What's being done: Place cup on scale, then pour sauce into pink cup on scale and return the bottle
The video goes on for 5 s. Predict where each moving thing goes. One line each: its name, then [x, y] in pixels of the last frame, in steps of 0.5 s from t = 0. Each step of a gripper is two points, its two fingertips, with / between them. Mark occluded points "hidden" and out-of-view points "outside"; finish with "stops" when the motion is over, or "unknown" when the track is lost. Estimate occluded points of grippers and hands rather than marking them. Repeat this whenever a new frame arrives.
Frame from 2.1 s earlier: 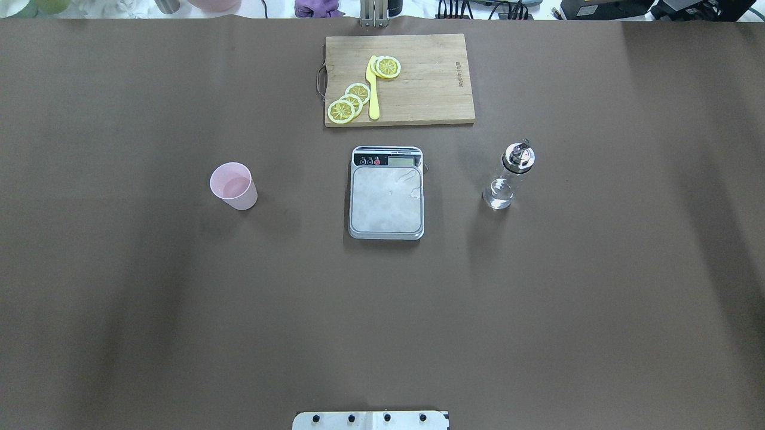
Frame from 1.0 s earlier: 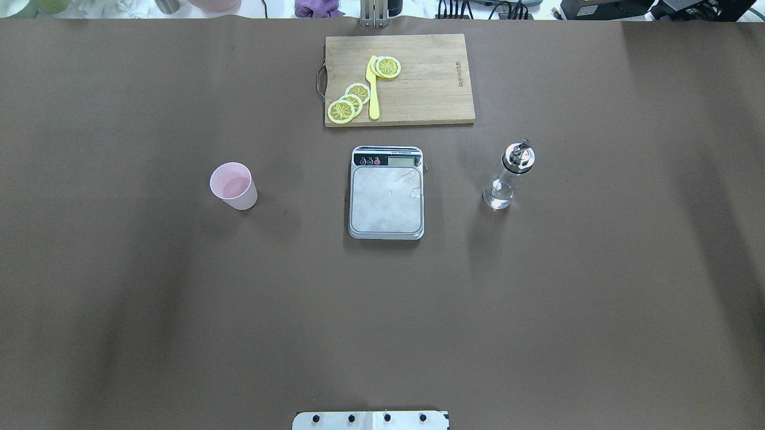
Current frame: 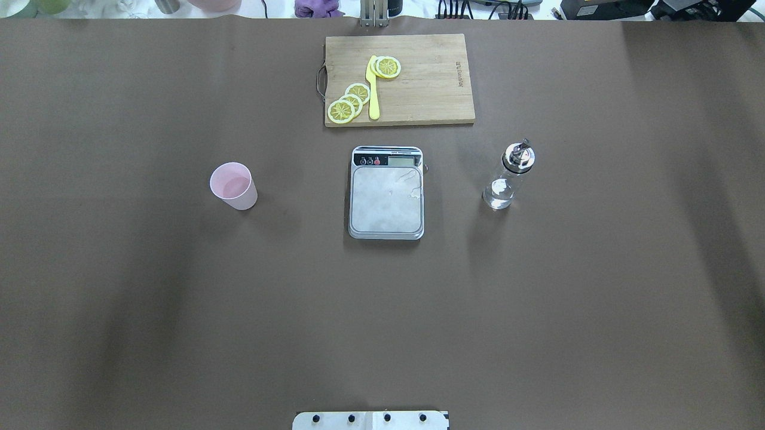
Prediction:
pink plastic cup: [234, 186] [234, 186] [234, 186] [234, 186] [234, 186] [234, 186] [234, 186] [234, 186] [235, 183] [244, 168] [295, 145]
robot's left gripper: outside outside outside outside outside/[31, 121] [116, 144]/[167, 135] [176, 171]/[220, 163] [192, 185]/[233, 180] [210, 187]/[224, 185] [219, 166]/[221, 166] [262, 147]/[264, 147]

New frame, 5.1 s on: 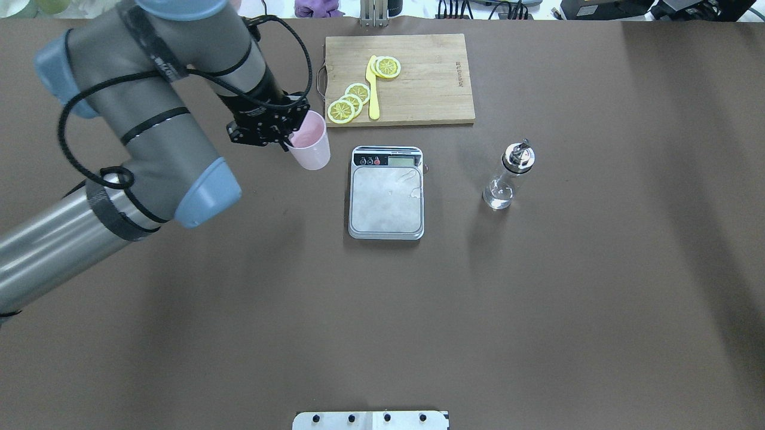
pink plastic cup: [307, 140] [368, 144] [388, 160] [385, 173] stops
robot's left gripper: [283, 146]/[285, 145] [352, 145]/[353, 145] [370, 163]/[371, 163] [364, 173]/[366, 172] [345, 175]/[381, 159] [274, 156]/[325, 142] [171, 149]/[226, 143] [130, 145]/[187, 143] [81, 150]/[138, 155] [14, 142]/[72, 155] outside/[28, 137]
robot's right gripper: outside outside outside outside outside outside [699, 143]/[749, 140] [575, 190]/[626, 189] [521, 213]/[573, 207] [498, 198]/[544, 194] [526, 209]/[569, 198]

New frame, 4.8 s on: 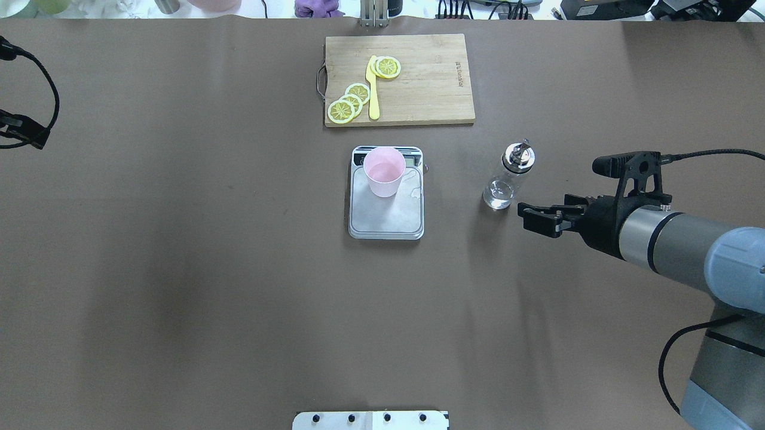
glass sauce bottle with metal spout: [508, 177] [508, 177] [508, 177] [508, 177] [508, 177] [508, 177] [508, 177] [508, 176] [508, 176] [511, 169] [516, 129]
robot's left gripper: outside/[37, 143] outside outside stops
robot's right gripper: [518, 207]/[560, 199] [532, 202]/[575, 189] [522, 198]/[562, 185] [503, 204]/[541, 191] [493, 202]/[531, 186] [497, 192]/[536, 174] [493, 185]/[532, 168] [487, 174]/[525, 157] [485, 173]/[523, 157] [488, 171]/[515, 158] [490, 127]/[520, 112]

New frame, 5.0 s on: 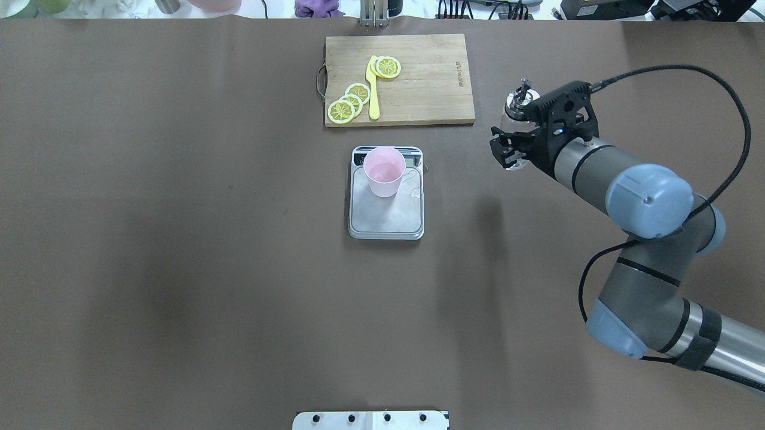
glass sauce bottle with metal spout: [518, 129] [471, 123] [470, 138] [473, 141] [477, 143] [475, 141] [470, 138] [468, 115] [467, 112] [467, 119] [465, 129]
robot's right gripper: [491, 129]/[521, 114] [449, 121]/[480, 95] [448, 147]/[470, 117] [460, 150]/[473, 119] [468, 150]/[475, 121] [469, 150]/[470, 121] [463, 142]/[461, 113] [464, 125]/[457, 96] [465, 121]/[456, 93] [464, 126]/[459, 98] [450, 137]/[459, 109]

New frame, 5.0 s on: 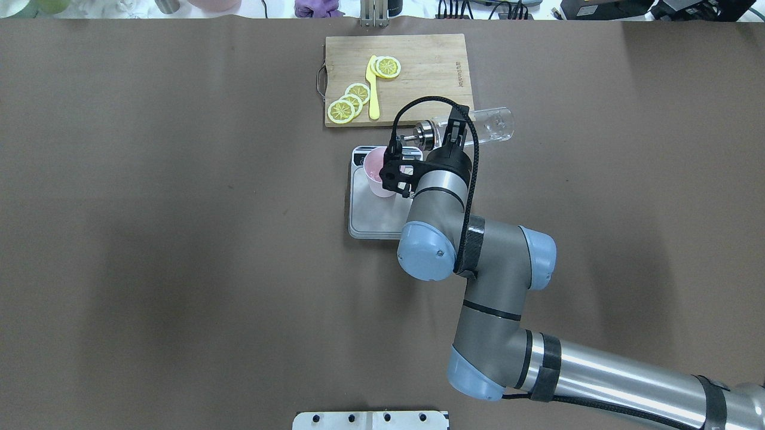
glass sauce bottle with metal spout: [464, 129] [496, 124] [505, 120] [510, 120] [515, 124] [518, 128] [514, 134] [511, 139] stops
robot's right gripper: [450, 137]/[459, 109] [475, 129]/[497, 104] [485, 124]/[516, 108] [485, 112]/[518, 105] [492, 119]/[524, 114] [499, 126]/[530, 120] [496, 132]/[527, 126] [492, 136]/[522, 130] [491, 135]/[520, 129] [491, 135]/[520, 129] [487, 138]/[528, 130]

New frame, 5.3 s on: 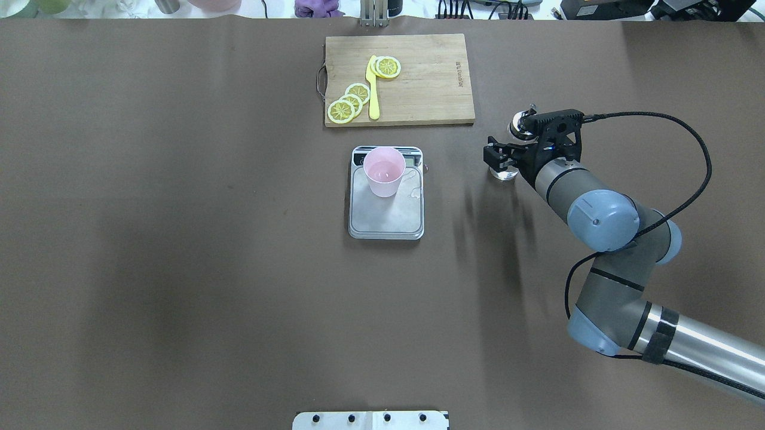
robot's right gripper: [491, 143]/[533, 135] [504, 158]/[548, 149] [540, 158]/[589, 146] [641, 125]/[689, 110] [747, 133]/outside outside outside outside outside stops

